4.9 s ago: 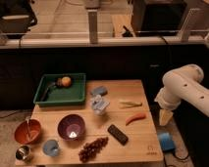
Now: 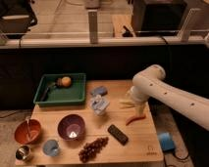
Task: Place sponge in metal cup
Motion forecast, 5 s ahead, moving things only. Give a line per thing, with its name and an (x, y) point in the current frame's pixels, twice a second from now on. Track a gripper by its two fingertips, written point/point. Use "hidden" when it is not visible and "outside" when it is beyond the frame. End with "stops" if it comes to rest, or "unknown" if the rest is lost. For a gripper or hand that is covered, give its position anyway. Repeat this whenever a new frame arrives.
robot's right gripper: (139, 115)/(126, 95) (129, 106)/(116, 88) (123, 98)/(111, 81) (117, 97)/(106, 81) (109, 97)/(99, 82) (108, 98)/(97, 83) (107, 98)/(97, 83) (106, 98)/(95, 85) (104, 98)/(95, 87) (100, 95)/(97, 92) (99, 94)/(98, 92)

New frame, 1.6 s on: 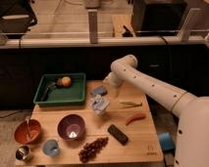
robot's right gripper: (115, 97)/(104, 81) (109, 97)/(98, 82) (108, 98)/(97, 83) (107, 98)/(96, 84) (106, 98)/(95, 85) (103, 97)/(95, 88) (99, 95)/(98, 93) (99, 93)/(98, 91) (101, 92)/(99, 91) (102, 92)/(101, 91) (104, 91)/(103, 90)

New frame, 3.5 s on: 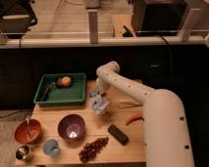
blue sponge: (97, 93) (98, 92) (99, 91) (100, 90) (101, 90) (102, 89) (103, 88) (104, 87) (105, 87) (98, 85) (86, 86)
robot's right gripper: (99, 93)/(98, 91) (101, 92)/(99, 91) (102, 92)/(101, 91) (104, 91)/(103, 90) (105, 91)/(104, 90) (106, 90)/(105, 89) (107, 89)/(107, 88) (108, 88)/(108, 87) (109, 87)/(107, 85) (103, 86)/(102, 85) (92, 87)/(91, 86)

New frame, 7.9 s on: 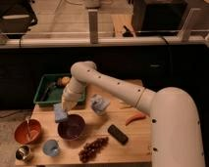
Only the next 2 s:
blue sponge: (61, 112) (60, 117) (59, 122) (53, 122) (49, 122)
robot's right gripper: (65, 111)/(64, 111) (65, 115)/(63, 115) (64, 118)/(62, 119) (60, 120)/(58, 120) (50, 121)/(49, 121)

